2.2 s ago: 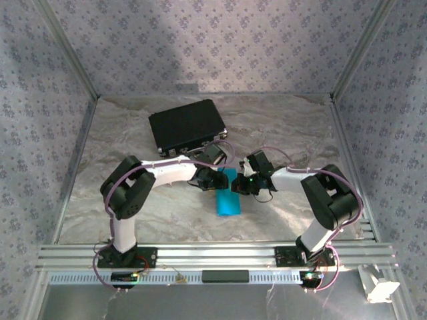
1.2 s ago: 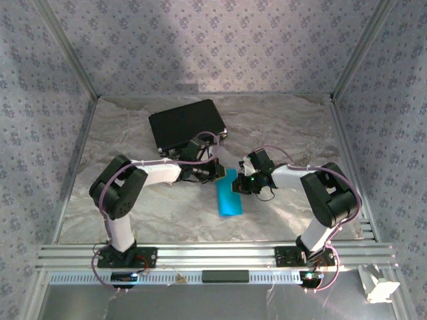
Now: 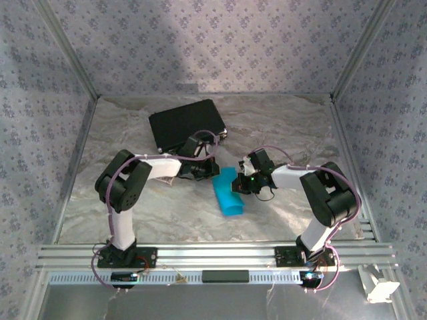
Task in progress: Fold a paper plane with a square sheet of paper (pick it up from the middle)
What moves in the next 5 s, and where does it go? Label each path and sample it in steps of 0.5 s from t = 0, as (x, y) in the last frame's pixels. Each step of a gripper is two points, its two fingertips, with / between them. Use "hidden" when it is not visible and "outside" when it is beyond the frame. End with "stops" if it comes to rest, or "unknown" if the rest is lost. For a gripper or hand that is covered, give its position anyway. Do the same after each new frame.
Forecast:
robot's left gripper: (219, 174)/(219, 174) (218, 174)/(218, 174) (219, 171)/(219, 171) (218, 170)/(218, 170) (222, 173)/(222, 173) (218, 187)/(218, 187) (221, 183)/(221, 183) (219, 195)/(219, 195) (218, 193)/(218, 193) (223, 197)/(223, 197) (219, 200)/(219, 200)

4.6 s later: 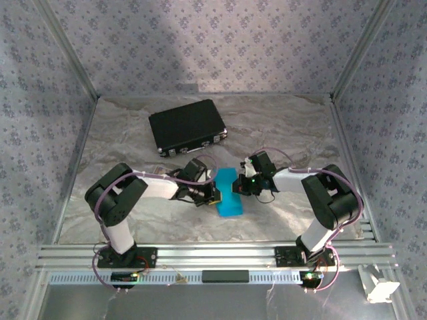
robot's left gripper: (221, 200)/(221, 200) (219, 200)/(219, 200) (223, 201)/(223, 201) (219, 206)/(219, 206) (223, 204)/(223, 204) (222, 212)/(222, 212) (220, 213)/(220, 213) (226, 205)/(226, 205) (221, 212)/(221, 212) (220, 218)/(220, 218) (227, 202)/(228, 202)

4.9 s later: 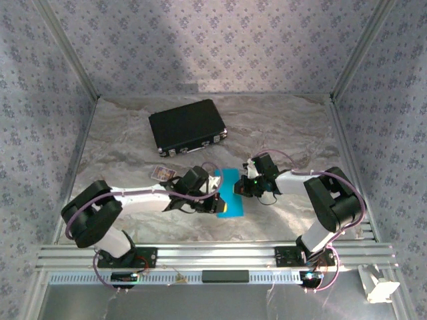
robot's left gripper: (225, 209)/(225, 209) (224, 203)/(224, 203) (226, 194)/(226, 194) (223, 197)/(223, 197) (224, 190)/(224, 190) (223, 189)/(223, 189) (228, 178)/(228, 178) (225, 178)/(225, 178) (221, 172)/(221, 172) (219, 170)/(219, 170) (223, 167)/(223, 167)
robot's right gripper: (235, 192)/(235, 192) (237, 192)/(237, 192) (238, 192)/(238, 192) (238, 192)/(238, 192) (238, 192)/(238, 192) (238, 192)/(238, 192) (238, 192)/(238, 192) (238, 192)/(238, 192) (238, 192)/(238, 192) (238, 191)/(238, 191) (244, 180)/(249, 182)

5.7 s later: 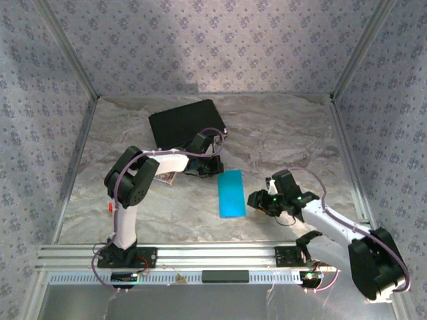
robot's left gripper: (222, 172)/(223, 172) (223, 172)/(223, 172) (223, 172)/(223, 172) (223, 172)/(223, 172) (223, 172)/(223, 172) (223, 172)/(227, 171) (215, 162)/(226, 159) (203, 170)/(214, 168) (223, 196)/(235, 203) (231, 207)/(243, 221) (234, 205)/(245, 222)
robot's right gripper: (248, 203)/(256, 207) (240, 208)/(247, 212) (241, 209)/(248, 213) (238, 206)/(245, 210) (235, 195)/(241, 200) (238, 198)/(240, 200) (237, 196)/(238, 196) (235, 190)/(237, 192) (237, 190)/(239, 192) stops

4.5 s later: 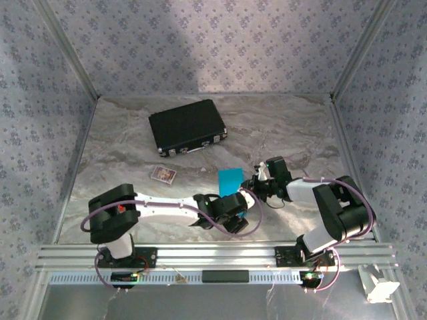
robot's left gripper: (231, 207)/(243, 221) (234, 205)/(245, 222) (235, 203)/(244, 217) (238, 208)/(240, 210) (234, 201)/(235, 202) (238, 196)/(238, 196) stops
robot's right gripper: (238, 191)/(239, 192) (238, 191)/(238, 191) (238, 191)/(239, 192) (238, 191)/(239, 192) (250, 184)/(253, 187) (251, 199)/(252, 199) (241, 198)/(241, 198) (240, 196)/(240, 196) (244, 201)/(244, 201) (248, 201)/(248, 201) (244, 197)/(245, 197)

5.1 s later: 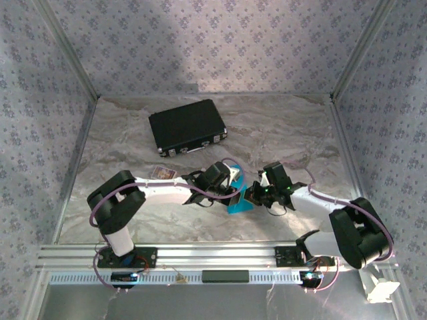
robot's left gripper: (237, 197)/(239, 198) (238, 195)/(241, 196) (239, 195)/(239, 195) (235, 194)/(235, 194) (230, 194)/(230, 194) stops
robot's right gripper: (244, 197)/(244, 197) (244, 198)/(244, 198) (244, 199)/(244, 199) (246, 201)/(246, 201) (246, 201)/(246, 202) (246, 201)/(246, 201) (246, 201)/(246, 201) (246, 201)/(246, 201) (246, 201)/(246, 201) (245, 199)/(245, 199) (235, 189)/(235, 189)

